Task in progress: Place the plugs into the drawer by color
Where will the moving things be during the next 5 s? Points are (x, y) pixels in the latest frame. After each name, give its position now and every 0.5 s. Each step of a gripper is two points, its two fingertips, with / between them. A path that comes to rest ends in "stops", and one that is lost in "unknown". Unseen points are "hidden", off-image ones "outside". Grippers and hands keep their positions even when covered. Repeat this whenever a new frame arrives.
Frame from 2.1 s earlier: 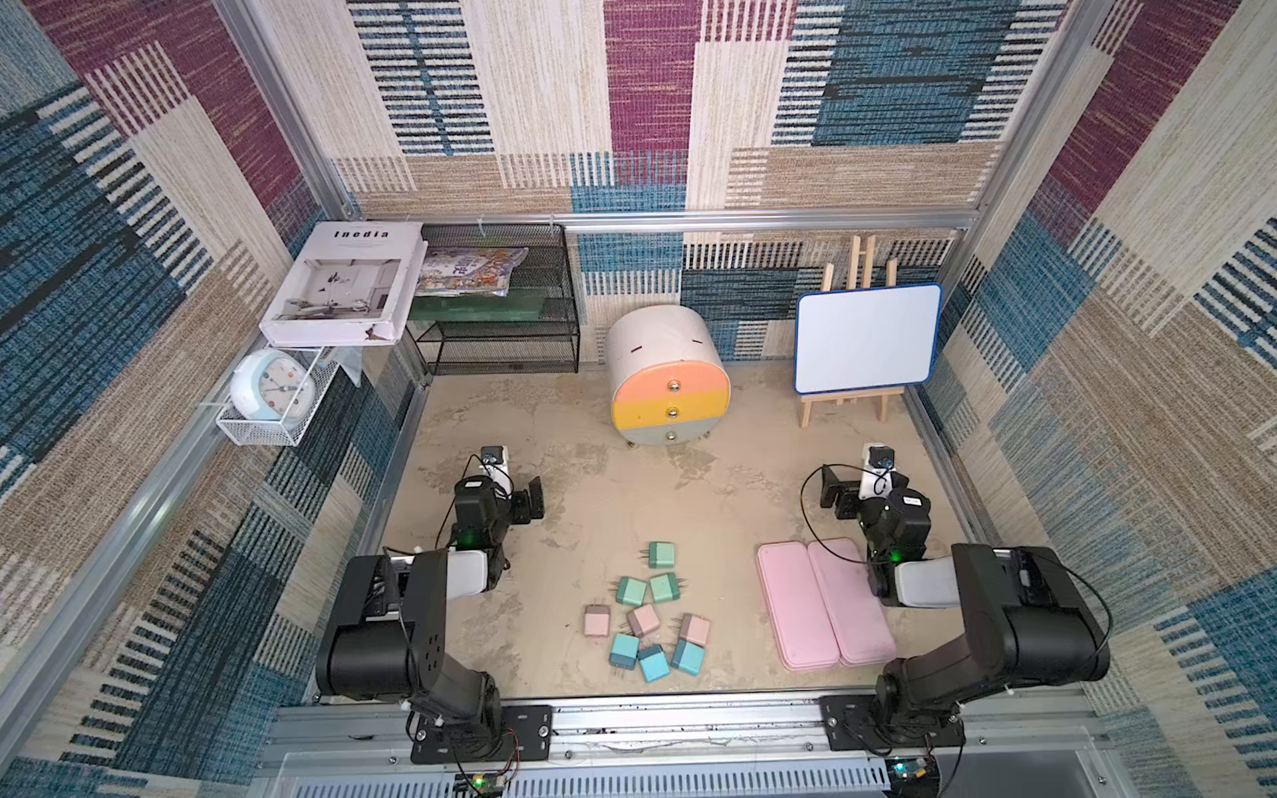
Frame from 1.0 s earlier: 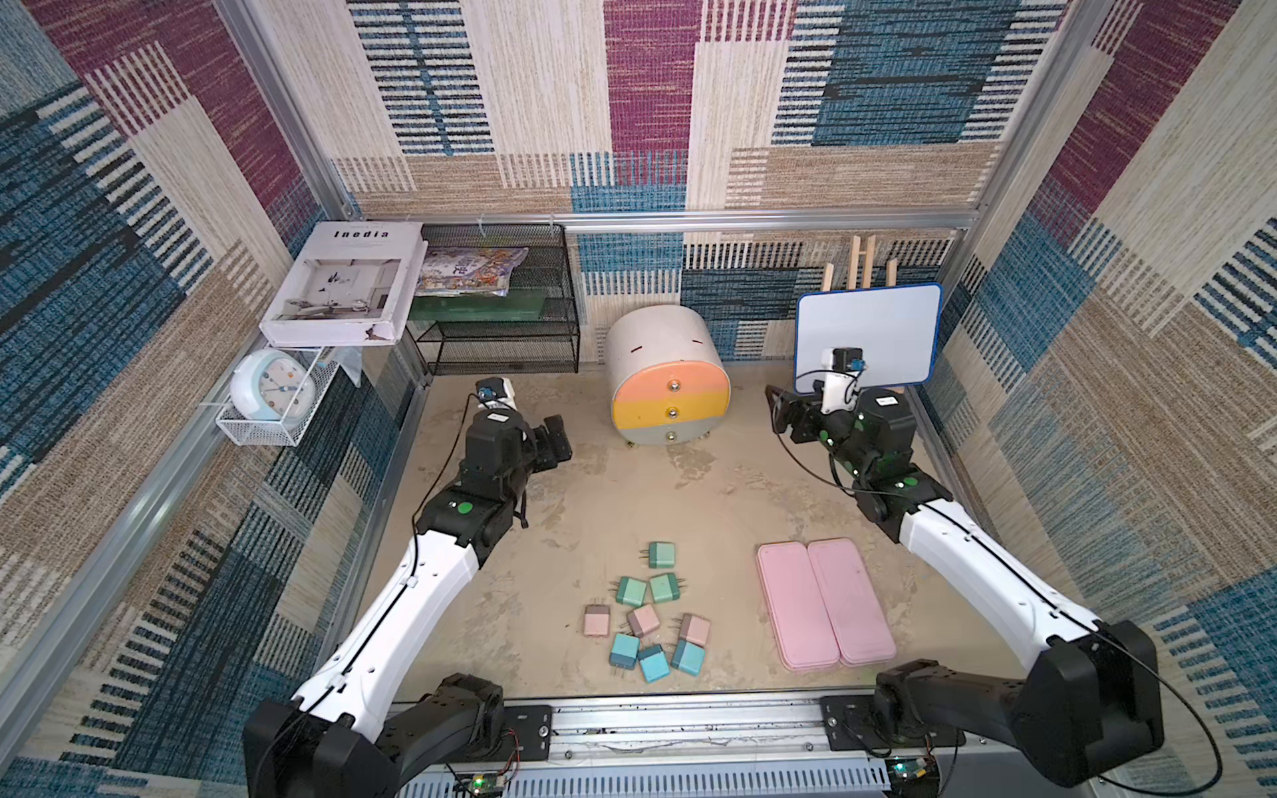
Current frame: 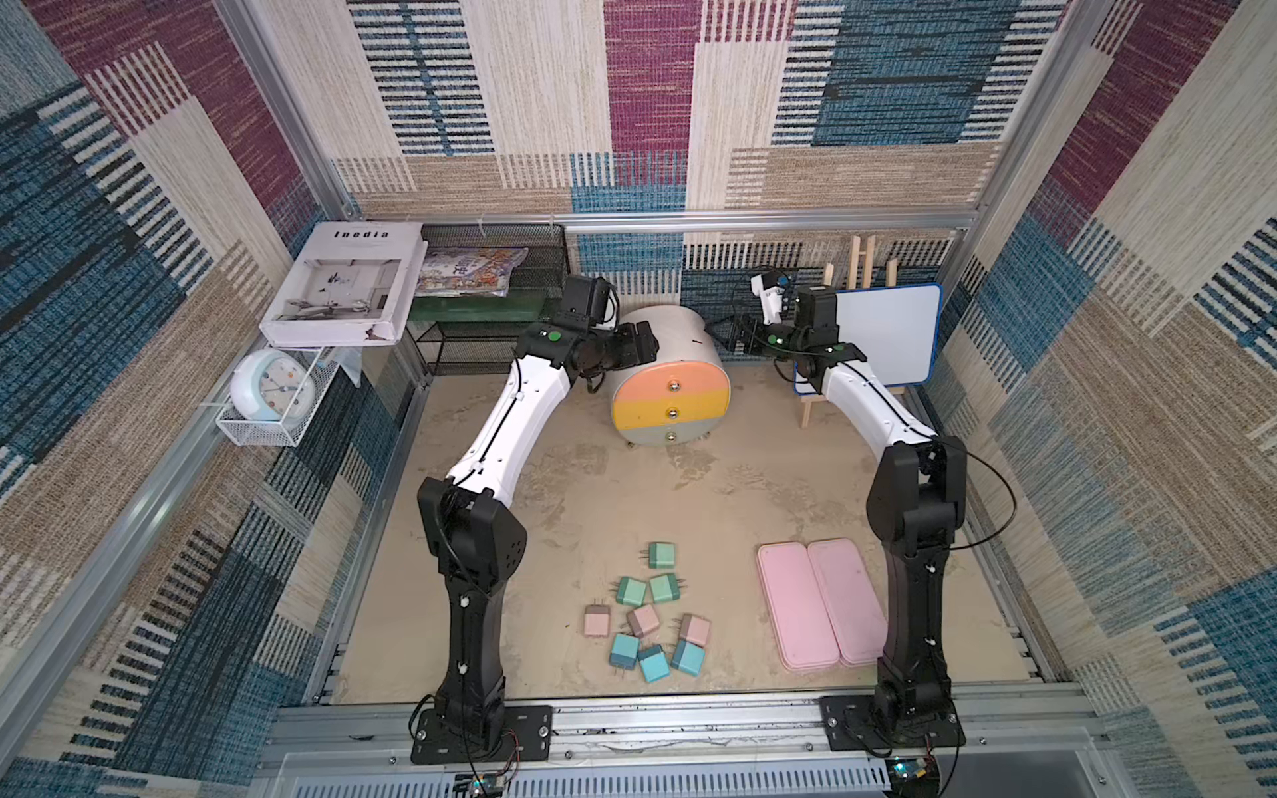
round cabinet with colored drawers: (668, 375) (668, 375) (659, 383) (650, 396) stops
left gripper: (654, 357)/(646, 323) (648, 355)/(638, 323) (641, 372)/(630, 340) (637, 391)/(629, 359) (624, 395)/(617, 361) (616, 401)/(610, 367) stops
right gripper: (710, 341)/(714, 323) (702, 345)/(708, 329) (685, 348)/(694, 336) (675, 356)/(684, 342) (692, 418)/(679, 389) (677, 436)/(664, 407) (670, 431)/(658, 405) stops

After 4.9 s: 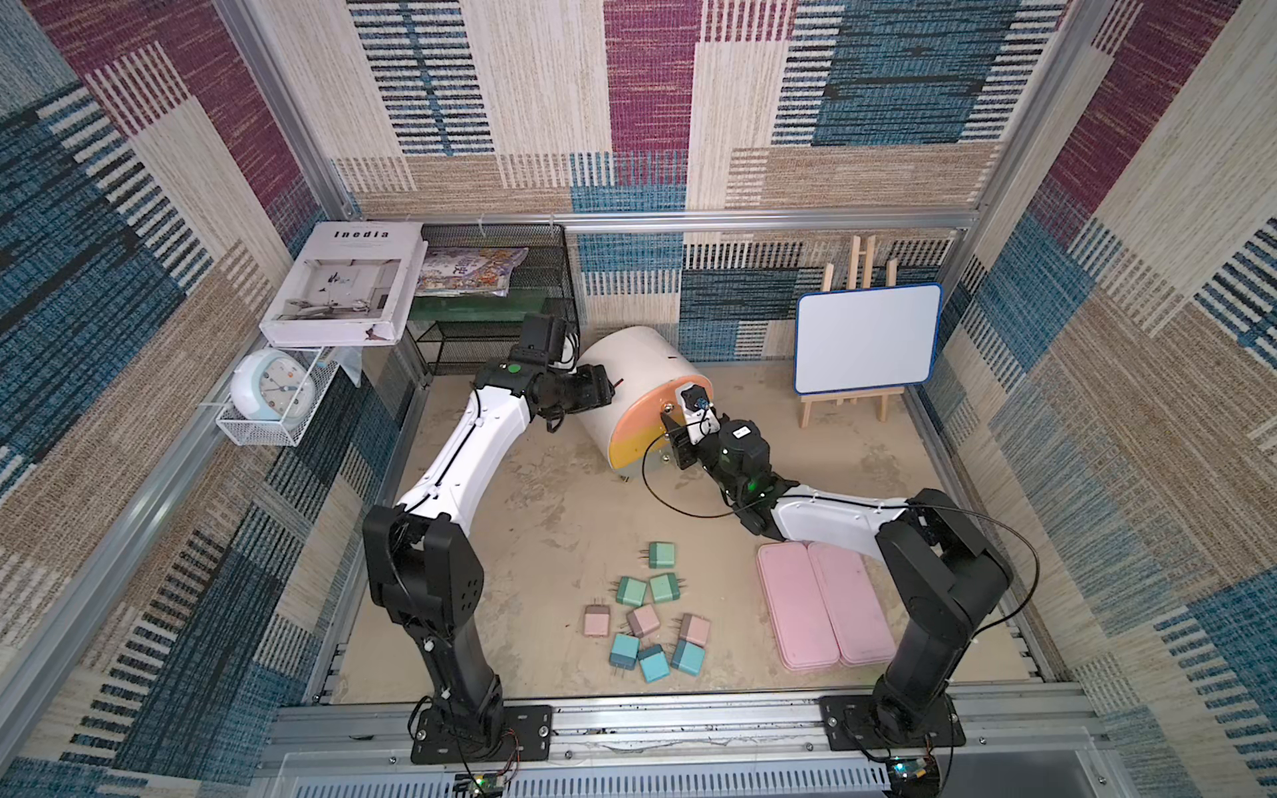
left gripper: (611, 399)/(603, 365) (611, 399)/(603, 367) (608, 400)/(600, 367) (607, 401)/(599, 367) (607, 401)/(599, 367) (610, 398)/(601, 365) (619, 390)/(606, 358) (627, 383)/(611, 353) stops
right gripper: (668, 423)/(663, 411) (668, 417)/(663, 405) (674, 420)/(670, 409) (682, 430)/(678, 420) (685, 444)/(683, 434) (692, 445)/(686, 426) (702, 397)/(707, 382) (708, 362)/(721, 350) (693, 376)/(705, 364) (692, 382)/(704, 370) (713, 399)/(727, 387)

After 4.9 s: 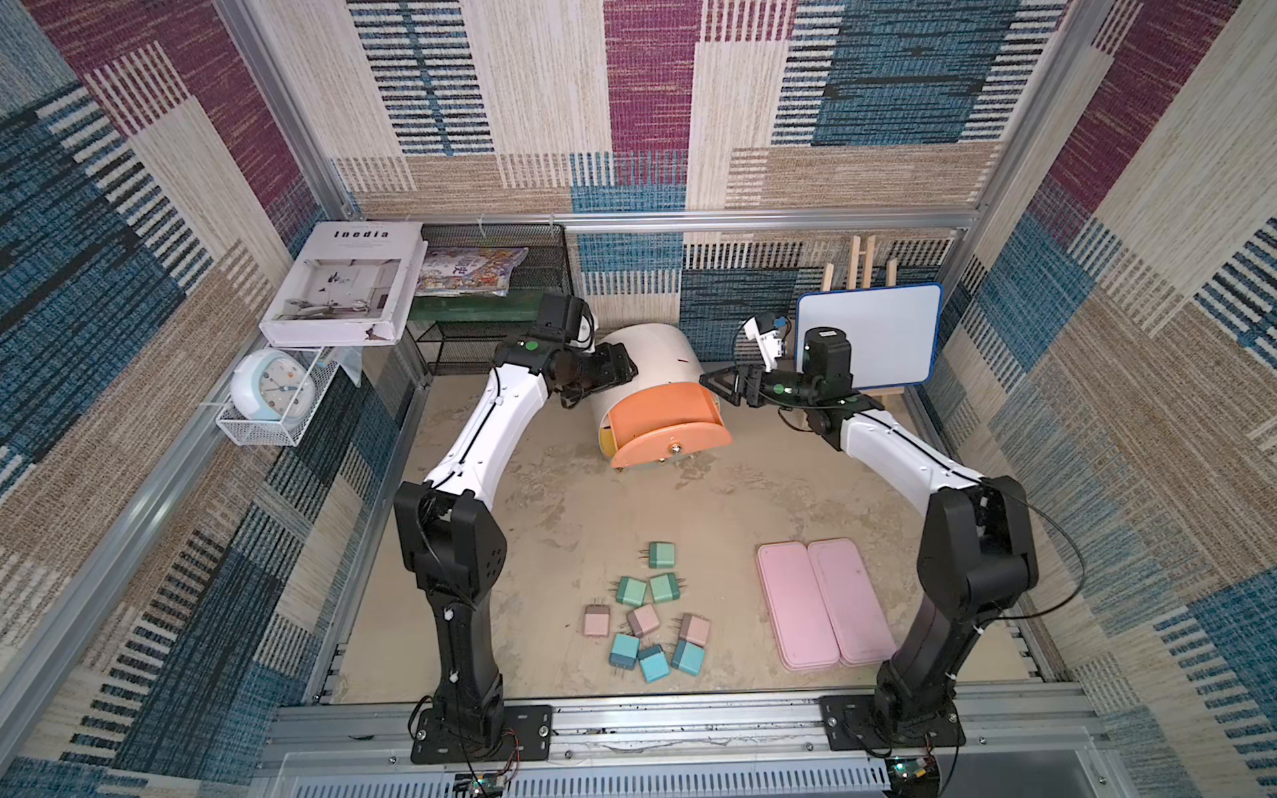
green plug: (660, 555) (660, 555) (660, 555) (660, 555) (664, 551) (667, 546) (670, 543) (695, 527) (755, 463) (730, 401) (709, 401)
left gripper: (636, 373)/(620, 343) (628, 391)/(614, 358) (617, 405)/(607, 369) (617, 407)/(607, 371) (617, 407)/(607, 373) (617, 407)/(607, 373) (617, 407)/(607, 373) (618, 402)/(607, 368) (624, 381)/(612, 349) stops
right gripper: (700, 383)/(714, 371) (702, 473)/(708, 455) (663, 569)/(654, 543) (658, 569)/(651, 547) (663, 565)/(657, 545) (665, 560)/(665, 540) (668, 557)/(671, 537) (692, 540)/(697, 519) (747, 474)/(758, 456) (722, 409)/(730, 391) (703, 409)/(711, 391)

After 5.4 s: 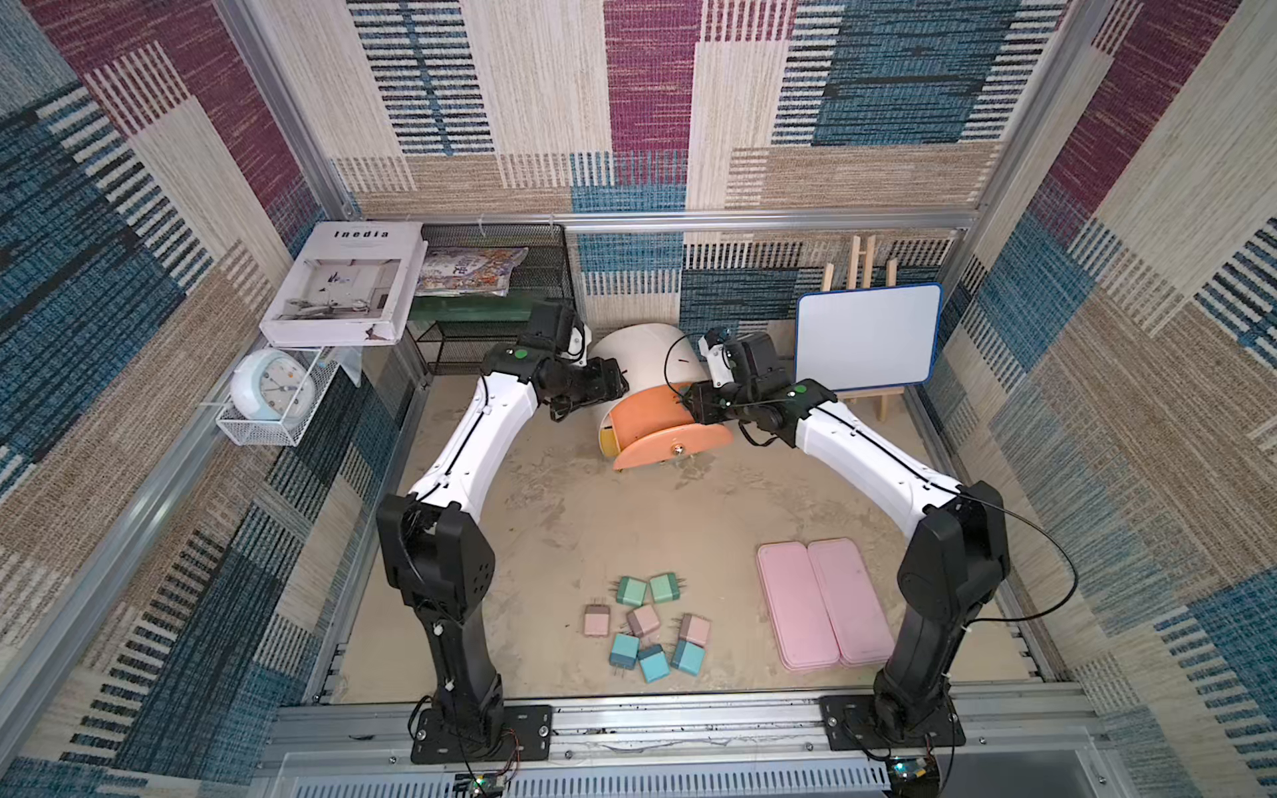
right gripper: (688, 409)/(696, 391) (684, 403)/(687, 383) (696, 398)/(694, 374) (700, 374)/(710, 357) (692, 372)/(706, 360) (691, 405)/(708, 391) (694, 446)/(716, 429) (678, 564)/(682, 538) (662, 600)/(668, 575) (660, 592)/(672, 571) (667, 578)/(679, 562)

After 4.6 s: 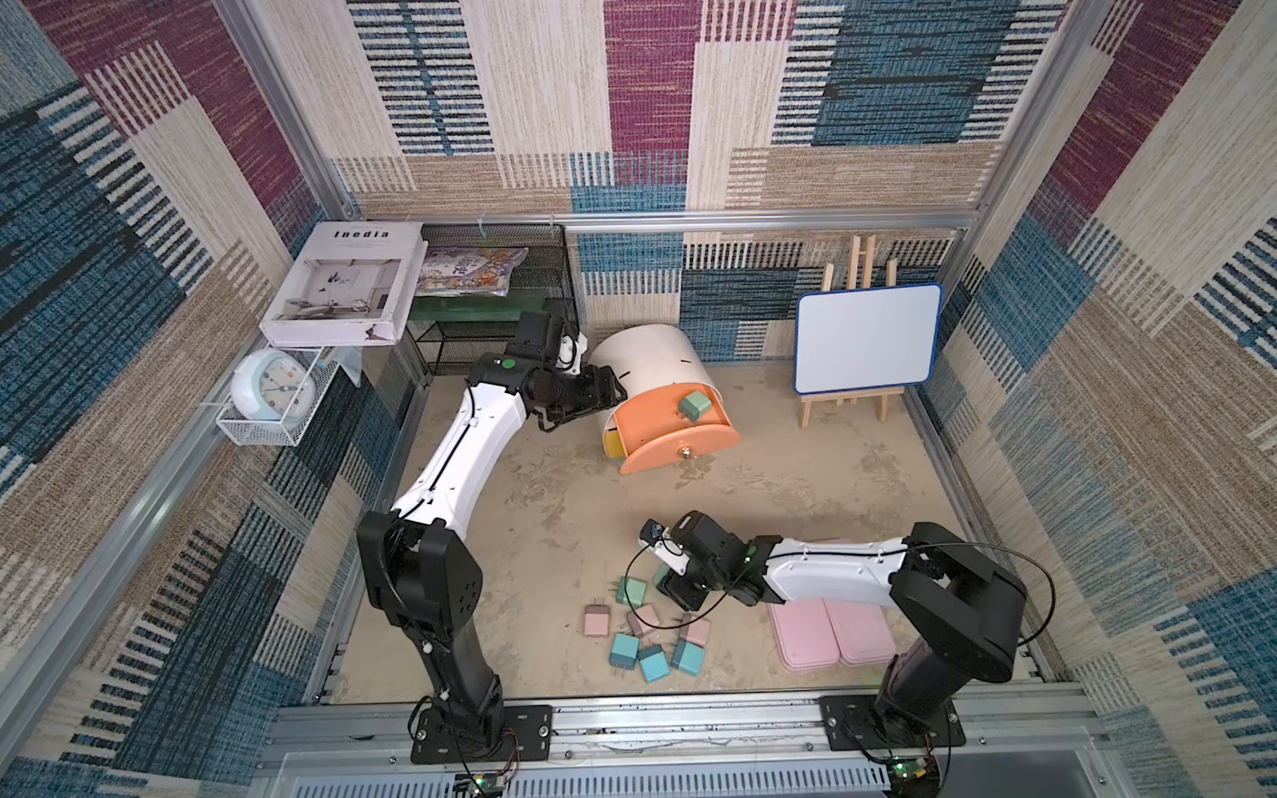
green plug: (666, 583) (676, 571) hidden hidden (680, 567) (688, 542) (696, 509) hidden hidden hidden (636, 417)
left gripper: (625, 399)/(609, 367) (625, 399)/(609, 367) (625, 399)/(609, 367) (626, 399)/(610, 368) (626, 399)/(611, 369) (628, 391)/(611, 361) (623, 378)/(607, 349) (604, 378)/(592, 348) (603, 385)/(590, 355) stops
right gripper: (660, 591)/(672, 571) (668, 577)/(680, 561) (668, 571)/(680, 555) (671, 575)/(682, 557) (674, 577)/(684, 557) (681, 554)/(694, 534) (675, 484)/(689, 466) (643, 396)/(654, 380) (632, 408)/(644, 390) (635, 422)/(647, 402) (630, 425)/(642, 405)

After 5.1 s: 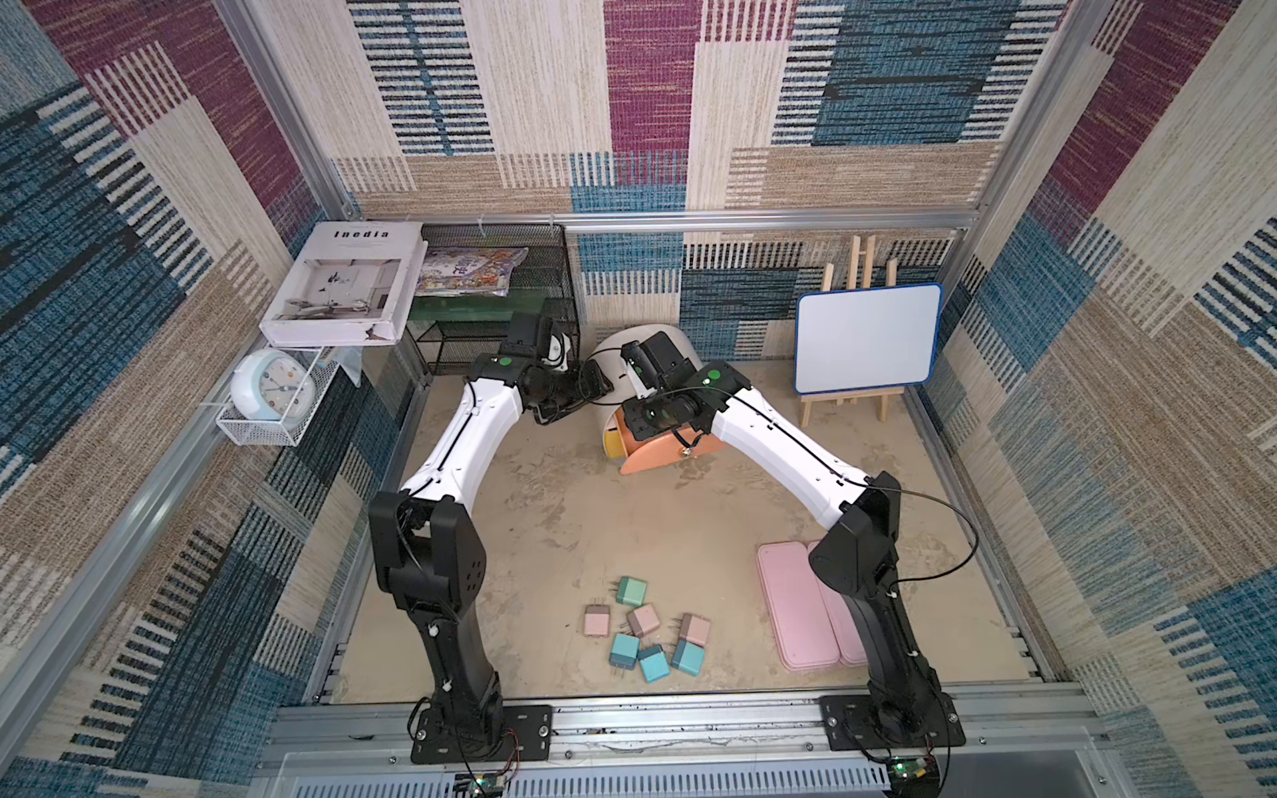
green plug: (631, 591) (631, 591) (631, 591) (631, 591) (631, 591) (631, 591) (632, 585) (636, 580) (635, 579) (634, 572) (630, 547)
right gripper: (629, 425)/(641, 405) (624, 420)/(639, 399) (615, 465)/(635, 445) (606, 545)/(631, 528) (611, 586)/(636, 569) (619, 597)/(640, 578) (624, 593)/(641, 575) (628, 587)/(642, 570) (631, 589)/(642, 569) (630, 582)/(642, 562) (626, 559)/(638, 537)

